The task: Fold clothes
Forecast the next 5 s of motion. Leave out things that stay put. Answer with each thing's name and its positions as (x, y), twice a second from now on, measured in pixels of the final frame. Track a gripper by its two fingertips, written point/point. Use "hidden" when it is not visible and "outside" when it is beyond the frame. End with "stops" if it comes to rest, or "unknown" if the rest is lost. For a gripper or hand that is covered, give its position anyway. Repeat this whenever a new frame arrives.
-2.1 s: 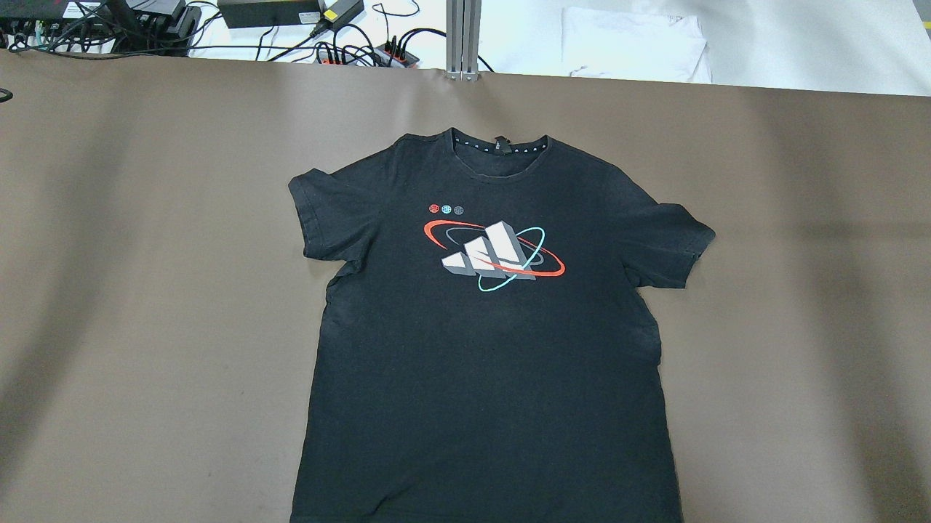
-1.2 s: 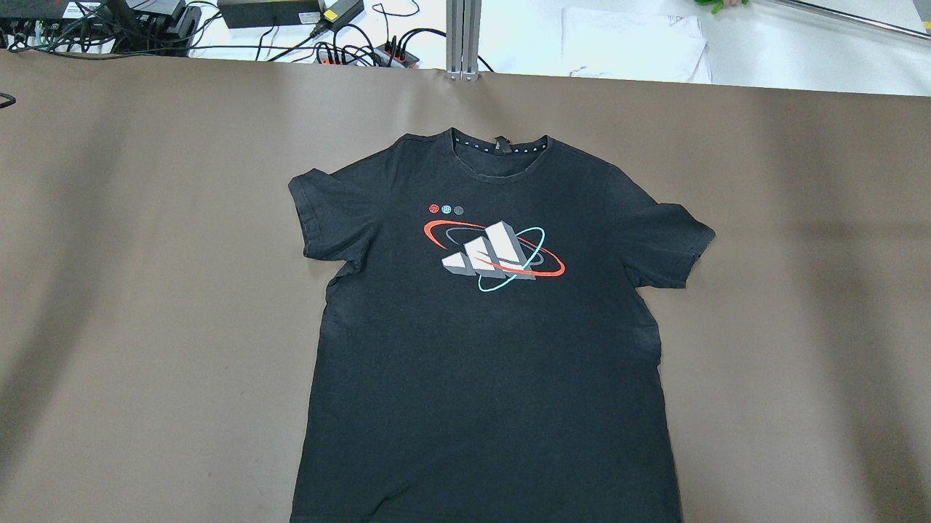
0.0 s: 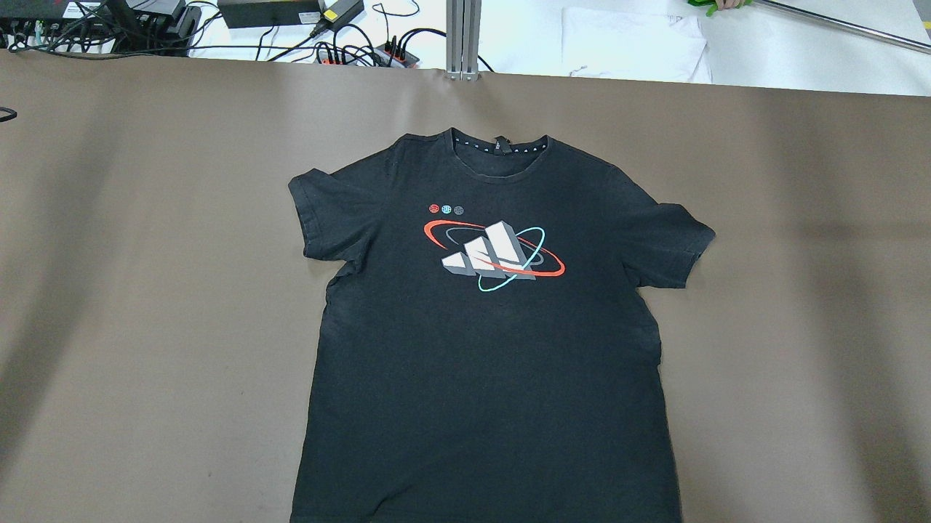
robot's left gripper: outside outside/(45, 126) (114, 93)/(165, 115) (207, 84)/(256, 96) (246, 94)/(292, 103) (260, 103)/(305, 111) stops
robot's right gripper: outside outside outside (867, 155)/(922, 152) (783, 172)/(829, 175) (731, 198)/(775, 202) (710, 215)/(754, 217) (700, 227)/(743, 228) (692, 231)/(732, 232) (689, 237)/(715, 237) (688, 228)/(693, 229)

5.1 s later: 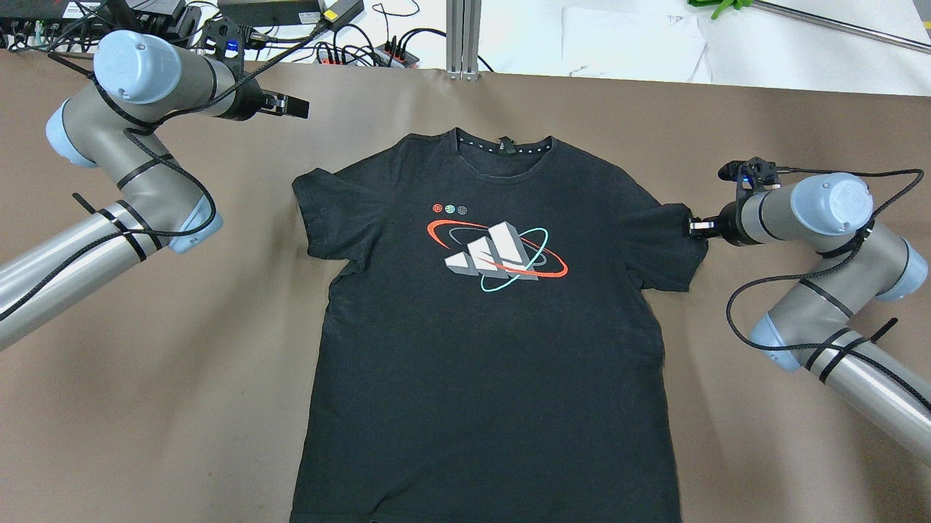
robot's right gripper: (685, 226)/(690, 226) (646, 201)/(652, 202) (560, 188)/(565, 189) (535, 180)/(563, 184) (538, 162)/(584, 170) (539, 170)/(579, 193) (566, 221)/(598, 254) (558, 255)/(588, 287) (564, 259)/(587, 285) (565, 259)/(586, 282) (557, 254)/(578, 277)

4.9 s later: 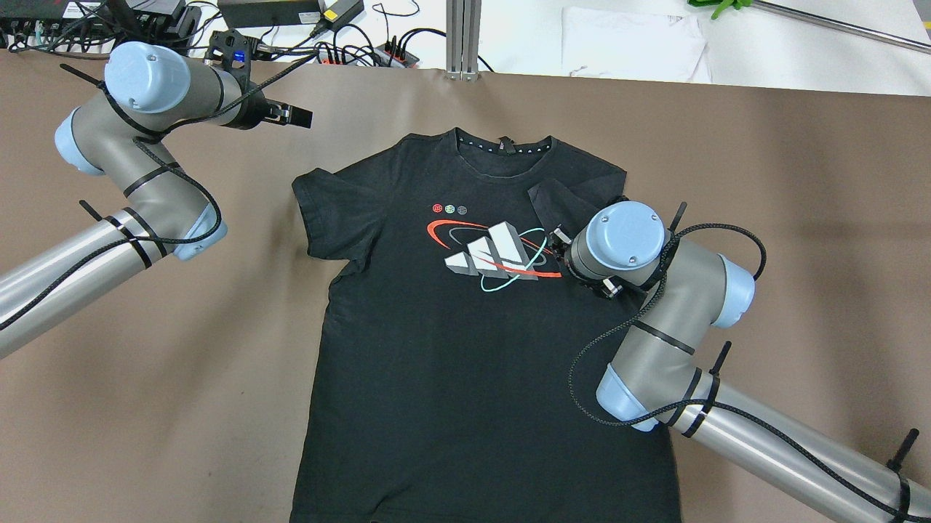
robot's left gripper: (264, 112)/(308, 121) (263, 113)/(308, 122) (264, 113)/(308, 122) (265, 112)/(310, 121) (266, 112)/(310, 121) (264, 113)/(309, 122) (264, 113)/(308, 122) (285, 137)/(329, 144) (290, 158)/(333, 166) (283, 173)/(325, 183) (289, 184)/(329, 194)
robot's right gripper: (560, 256)/(582, 278) (554, 254)/(570, 272) (557, 259)/(566, 269) (561, 262)/(561, 262) (569, 269)/(569, 269) (570, 271)/(571, 273) (561, 244)/(597, 276) (582, 208)/(621, 242) (588, 200)/(629, 232) stops

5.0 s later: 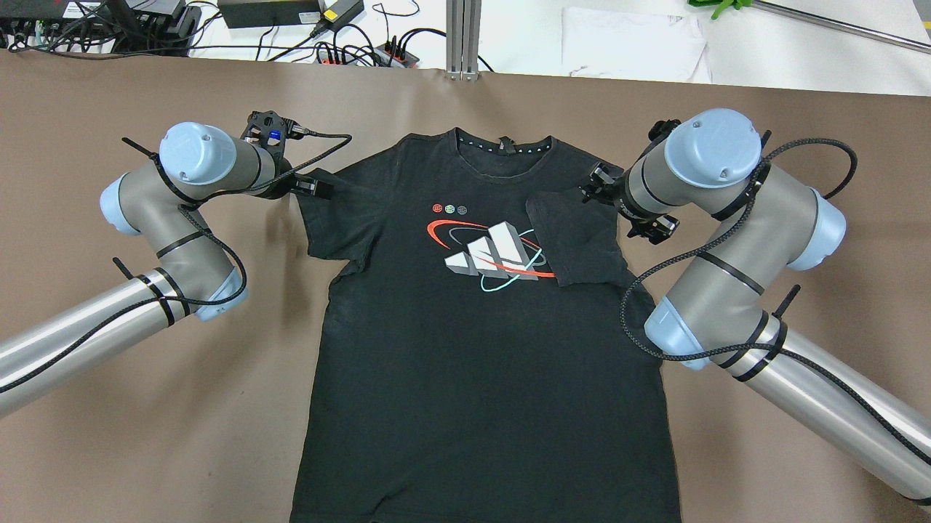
robot's left gripper: (289, 184)/(329, 194) (312, 191)/(321, 193) (323, 186)/(329, 188) (342, 173)/(349, 174) (385, 179)/(392, 180) (418, 200)/(424, 200) (418, 200)/(424, 201) (426, 197)/(432, 198) (420, 198)/(447, 199) (405, 185)/(453, 190) (364, 199)/(410, 201)
robot's right gripper: (589, 200)/(630, 231) (599, 195)/(643, 222) (635, 190)/(685, 209) (660, 192)/(712, 204) (662, 192)/(713, 203) (663, 192)/(715, 203) (663, 192)/(714, 203) (664, 192)/(715, 203) (664, 192)/(716, 204) (660, 190)/(711, 201) (668, 205)/(720, 217)

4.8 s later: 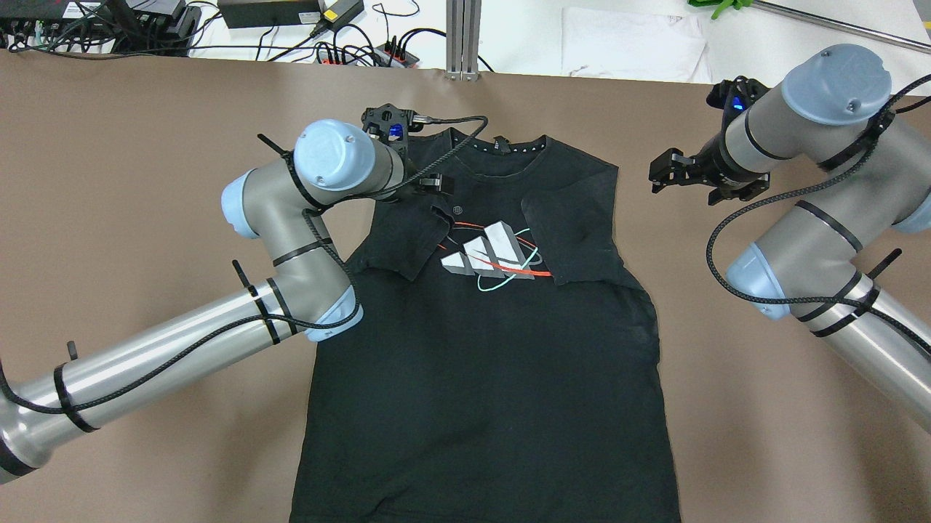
robot's left gripper: (384, 190)/(430, 193) (340, 214)/(385, 216) (290, 242)/(337, 241) (260, 282)/(309, 276) (272, 315)/(323, 309) (273, 323)/(324, 316) (277, 328)/(327, 322) stops
robot's right gripper: (656, 189)/(708, 201) (694, 236)/(747, 249) (732, 285)/(782, 296) (773, 343)/(818, 351) (774, 397)/(816, 404) (726, 450)/(768, 452) (686, 484)/(730, 487) (672, 507)/(717, 509) outside outside outside

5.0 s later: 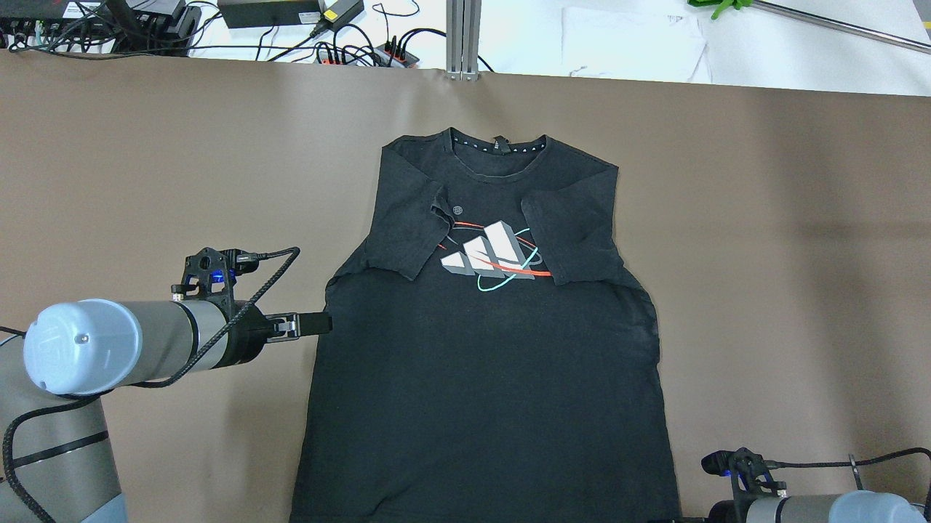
robot's left gripper: (281, 329)/(332, 323) (284, 330)/(335, 324) (289, 347)/(340, 343) (282, 418)/(335, 414) (300, 499)/(352, 496) (304, 510)/(354, 508) (290, 508)/(340, 507) (286, 510)/(336, 510) (299, 509)/(335, 509) (321, 509)/(323, 509) (327, 503)/(329, 503)
robot's right gripper: outside outside outside outside stops

